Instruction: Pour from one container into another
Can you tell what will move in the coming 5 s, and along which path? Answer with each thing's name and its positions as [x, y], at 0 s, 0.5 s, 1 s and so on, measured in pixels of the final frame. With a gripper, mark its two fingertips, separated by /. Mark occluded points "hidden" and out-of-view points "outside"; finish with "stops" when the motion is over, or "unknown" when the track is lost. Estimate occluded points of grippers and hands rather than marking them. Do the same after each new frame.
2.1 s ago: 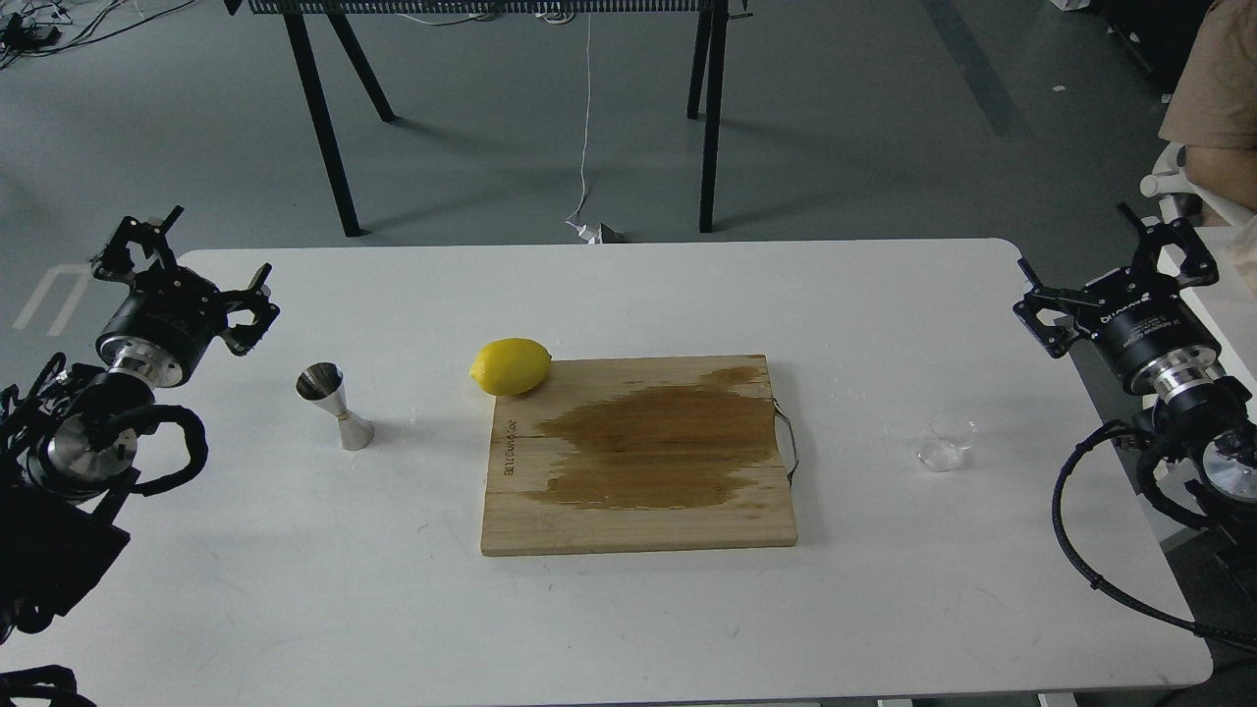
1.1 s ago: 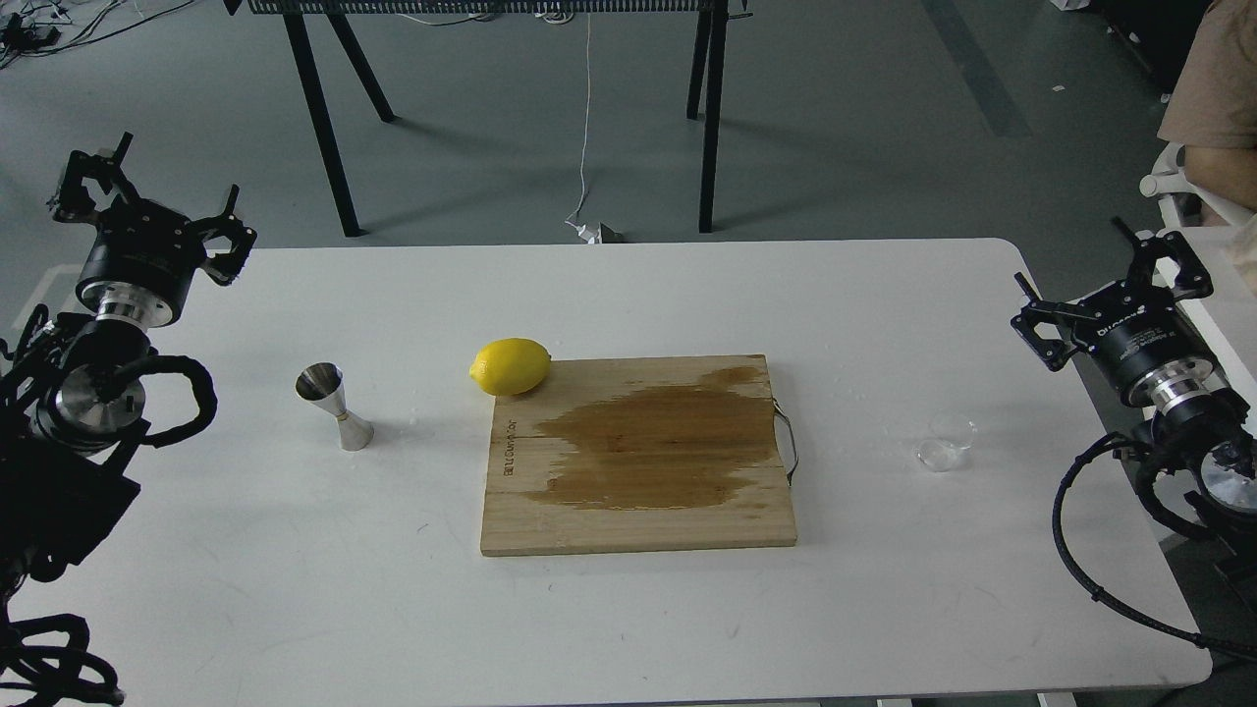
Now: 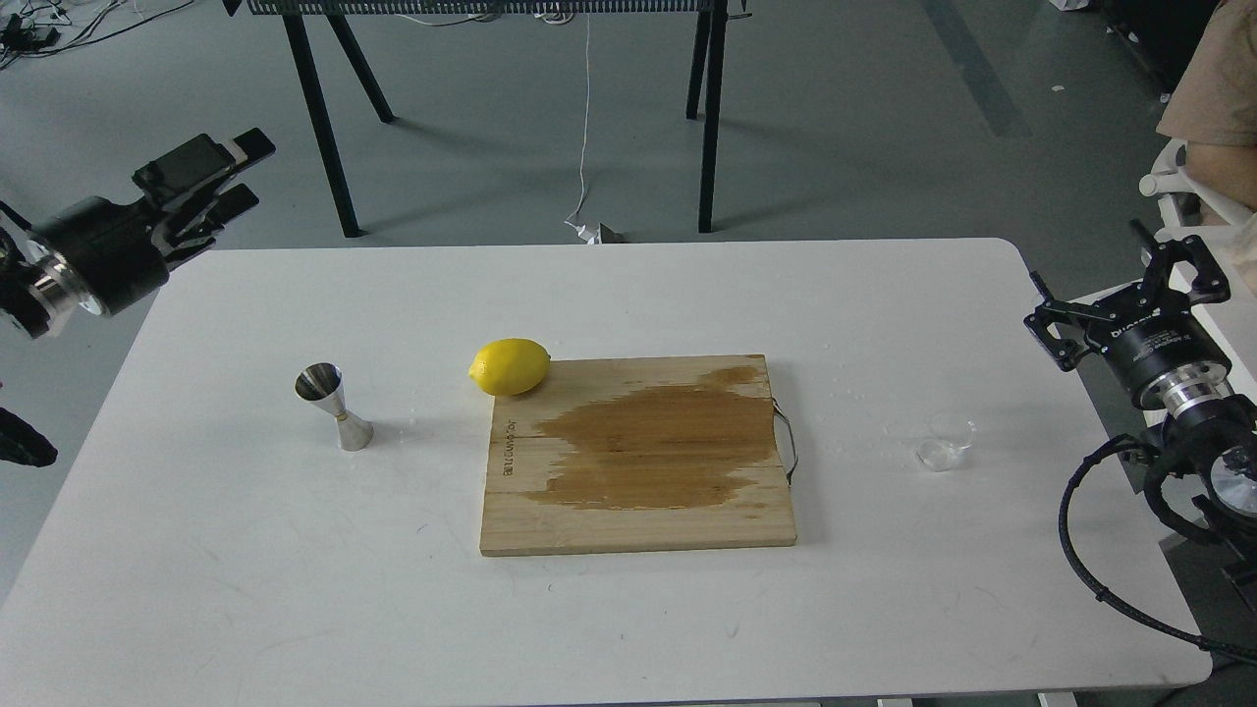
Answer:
robot's left gripper: [266, 142]/[251, 190] [202, 239]/[160, 266] [263, 321]/[197, 312] [319, 425]/[253, 406] [336, 471]/[270, 455] [341, 455]/[275, 442] [368, 429]/[303, 417] [385, 410]/[321, 400] [385, 404]/[326, 398] [377, 403]/[341, 400] [364, 403]/[352, 401]
robot's right gripper: [1135, 225]/[1042, 271] [1133, 240]/[1041, 286] [1133, 248]/[1042, 293] [1134, 258]/[1043, 303] [1143, 253]/[1051, 298] [1143, 252]/[1051, 298] [1144, 254]/[1052, 299] [1143, 254]/[1051, 299] [1142, 262]/[1051, 307] stops

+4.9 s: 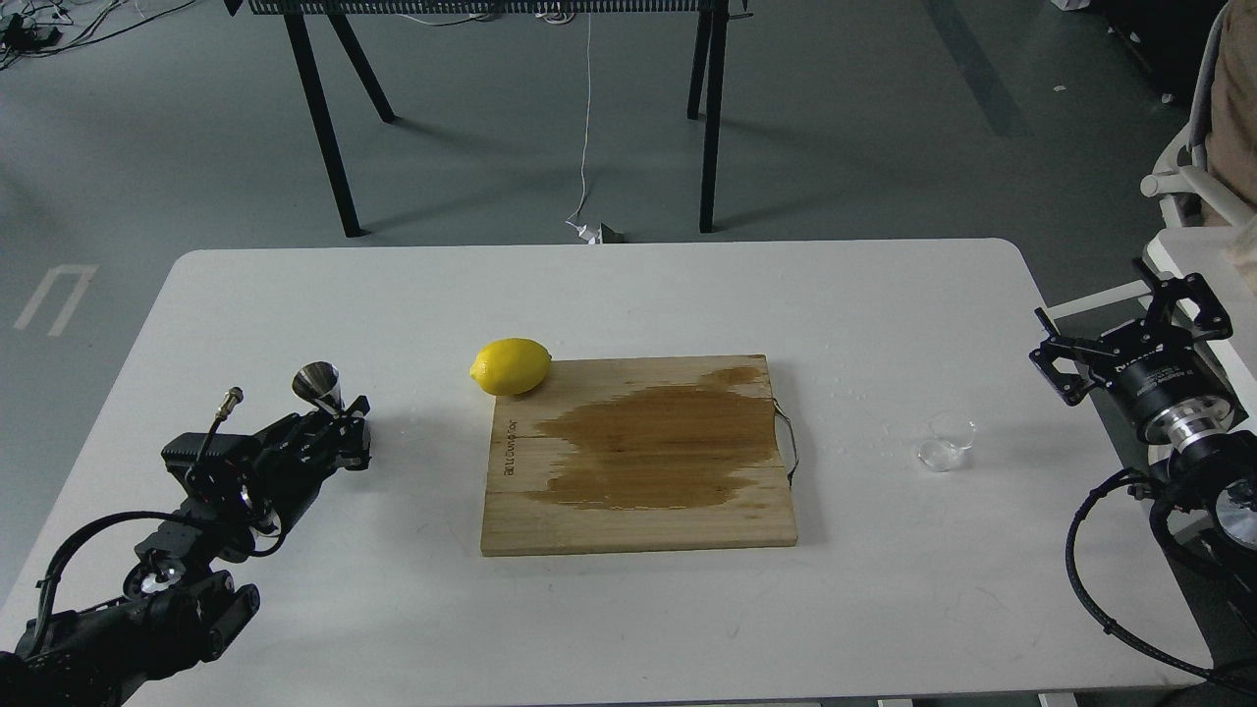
steel jigger: [334, 405] [328, 402] [325, 392] [320, 348] [405, 183] [569, 181] [639, 316] [655, 365] [646, 412] [629, 418] [630, 425]
robot's left gripper: [365, 404]/[351, 403] [358, 399]/[353, 399] [353, 394]/[349, 394] [349, 336]/[345, 335] [458, 170]/[454, 168] [606, 195]/[603, 192] [675, 317]/[671, 314] [694, 369]/[690, 366] [686, 420]/[678, 412] [673, 427]/[657, 410] [670, 432]/[643, 406]
robot's right gripper: [1138, 264]/[1047, 308] [1138, 268]/[1047, 312] [1136, 271]/[1046, 315] [1135, 271]/[1045, 315] [1134, 272]/[1044, 316] [1141, 283]/[1051, 326] [1144, 288]/[1055, 331] stops

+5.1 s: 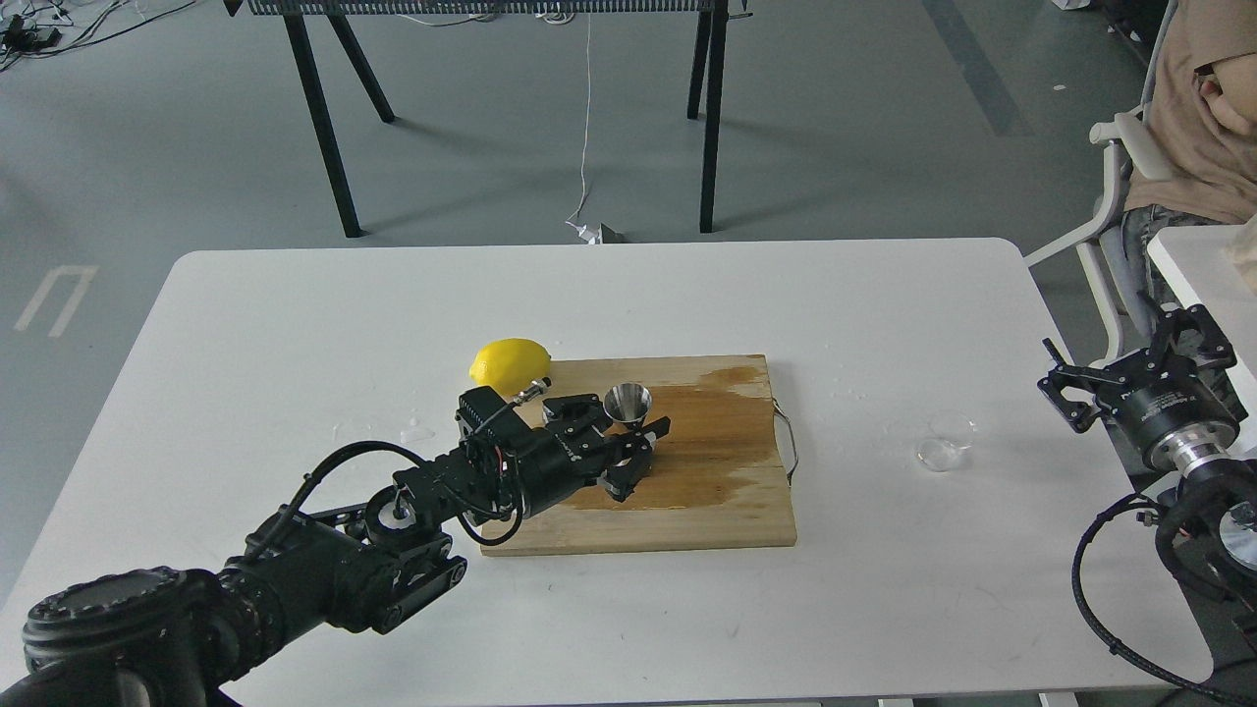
robot's left gripper: [671, 435]/[639, 404] [674, 447]/[633, 406] [671, 459]/[629, 419] [669, 463]/[627, 424] [667, 460]/[624, 422] [664, 466]/[621, 430] [659, 464]/[615, 428] [630, 467]/[587, 432] [570, 448]/[526, 416] [470, 420]/[432, 433] [352, 234]/[367, 294]
robot's right gripper: [1143, 296]/[1055, 338] [1143, 301]/[1055, 344] [1143, 302]/[1055, 344] [1144, 302]/[1056, 344] [1144, 302]/[1056, 344] [1144, 302]/[1056, 344] [1137, 304]/[1050, 346] [1137, 305]/[1049, 347] [1139, 306]/[1052, 348] [1143, 305]/[1055, 346] [1115, 320]/[1031, 353]

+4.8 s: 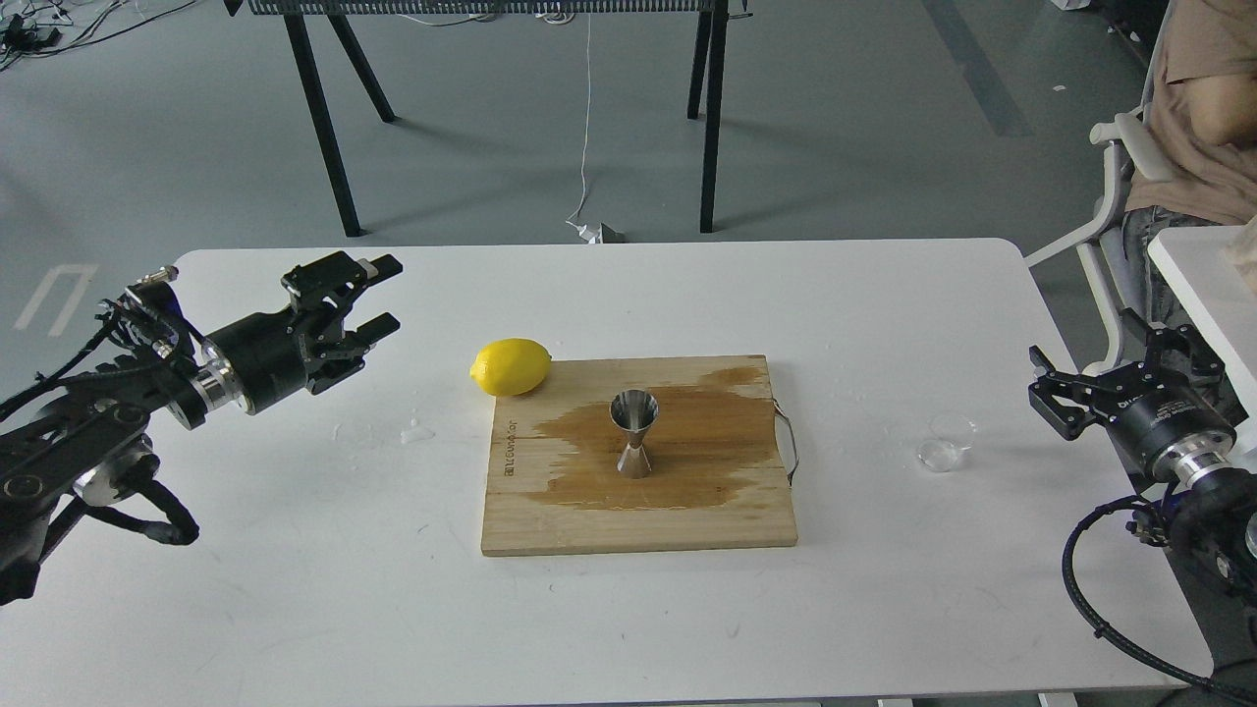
small clear glass cup: [947, 444] [947, 444] [947, 444] [947, 444] [947, 444] [945, 442] [941, 439] [924, 421] [827, 313] [689, 318] [653, 337]
robot's left gripper: [406, 278]/[400, 329] [302, 212]/[346, 273] [299, 222]/[343, 284] [296, 232]/[339, 293] [287, 246]/[329, 307] [277, 252]/[320, 313] [270, 263]/[312, 324] stops
robot's right gripper: [1132, 312]/[1044, 345] [1057, 402]/[987, 433] [1008, 451]/[944, 480] [984, 427]/[923, 458] [960, 430]/[916, 454] [955, 432]/[919, 452] [951, 431]/[920, 449] [929, 404]/[902, 426] [833, 284]/[814, 321] [686, 281]/[686, 323] [647, 296]/[657, 335]

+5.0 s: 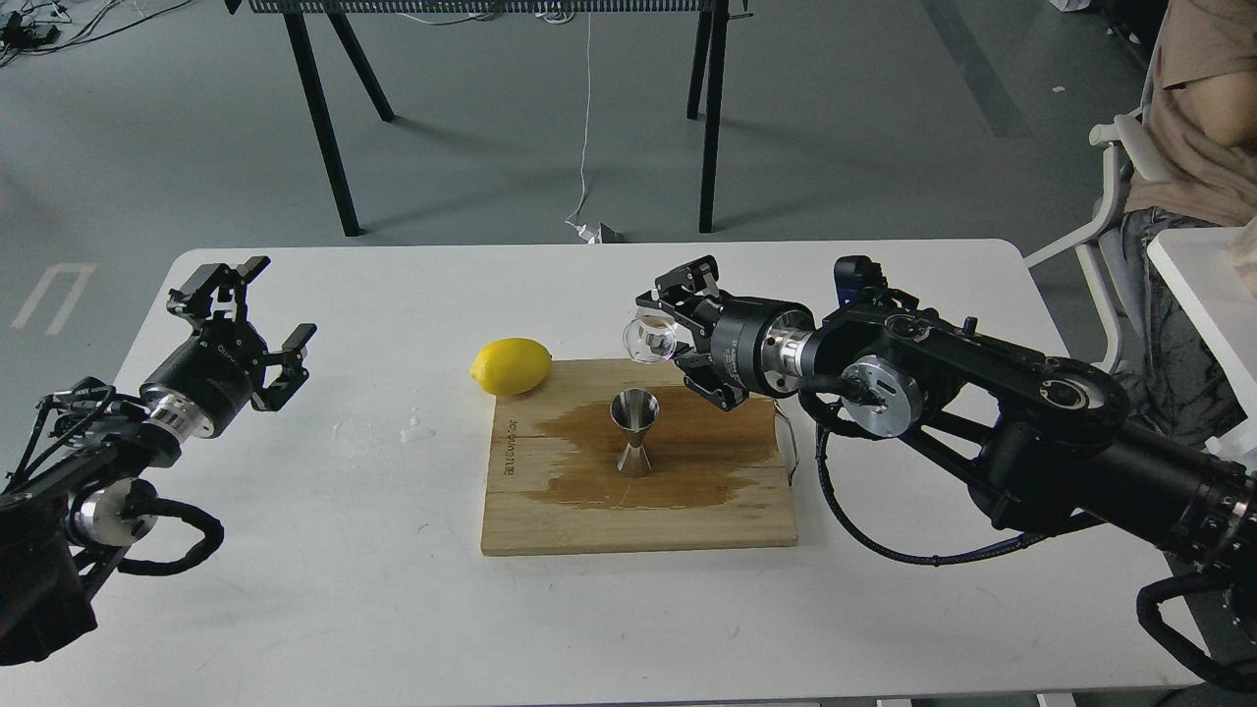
small clear glass cup: [652, 338] [638, 353] [625, 367] [630, 361] [642, 369] [644, 371] [644, 379] [642, 383] [640, 379] [637, 382] [627, 383]
robot's right gripper: [646, 296]/[657, 336] [633, 308]/[649, 344] [612, 328]/[631, 362] [616, 318]/[638, 351] [626, 331]/[650, 361] [625, 334]/[651, 362] [621, 341]/[649, 365] [618, 342]/[648, 364] [614, 341]/[645, 361] [612, 349]/[645, 366] [597, 350]/[631, 365]

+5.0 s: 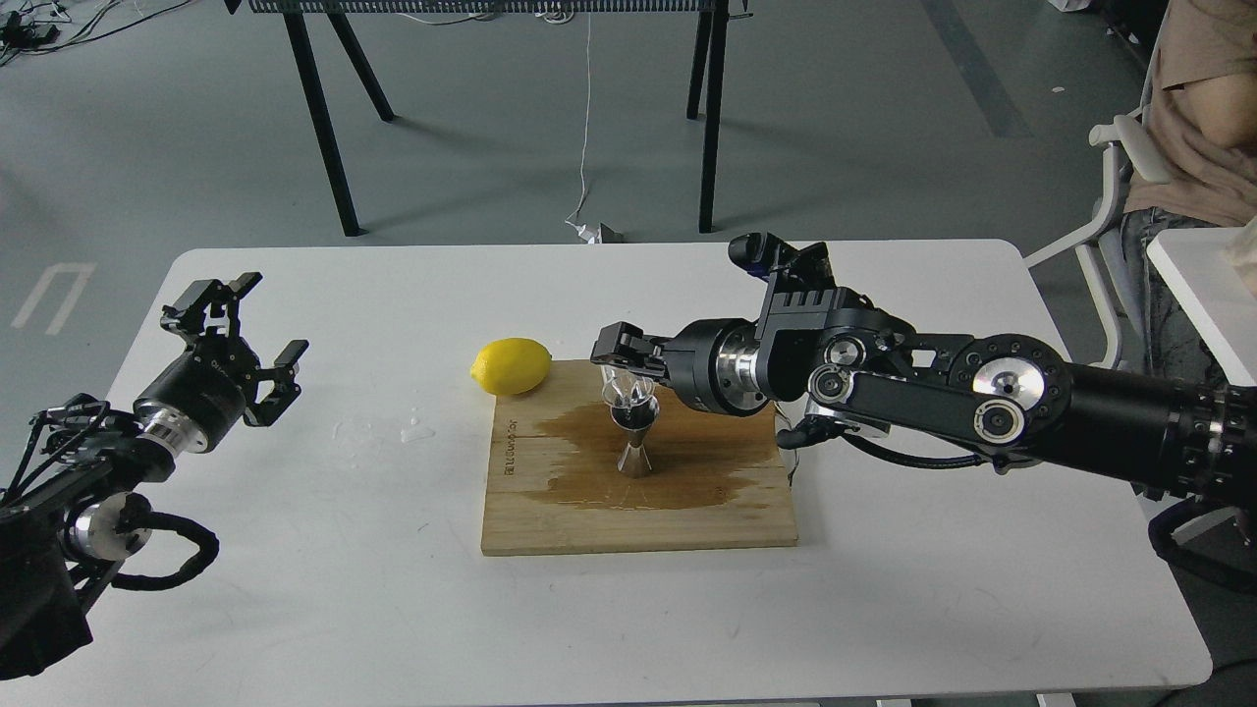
small clear glass cup: [626, 383] [621, 377] [625, 381] [629, 381] [632, 383] [633, 380] [656, 324] [766, 294] [906, 335] [941, 398] [917, 426]
robot's left gripper: [257, 279]/[299, 341] [256, 280]/[299, 342] [256, 281]/[299, 343] [256, 282]/[299, 344] [256, 283]/[299, 345] [256, 283]/[299, 345] [257, 283]/[299, 345] [260, 284]/[301, 346] [264, 287]/[306, 349] [271, 298]/[312, 359] [275, 305]/[315, 366]
robot's right gripper: [598, 351]/[632, 365] [590, 348]/[625, 361] [593, 350]/[628, 361] [596, 352]/[633, 360] [598, 354]/[634, 362] [598, 352]/[635, 360] [629, 289]/[657, 315] [789, 256]/[778, 298] [934, 317]/[902, 346] [939, 392]/[906, 408] [930, 418]/[892, 433]

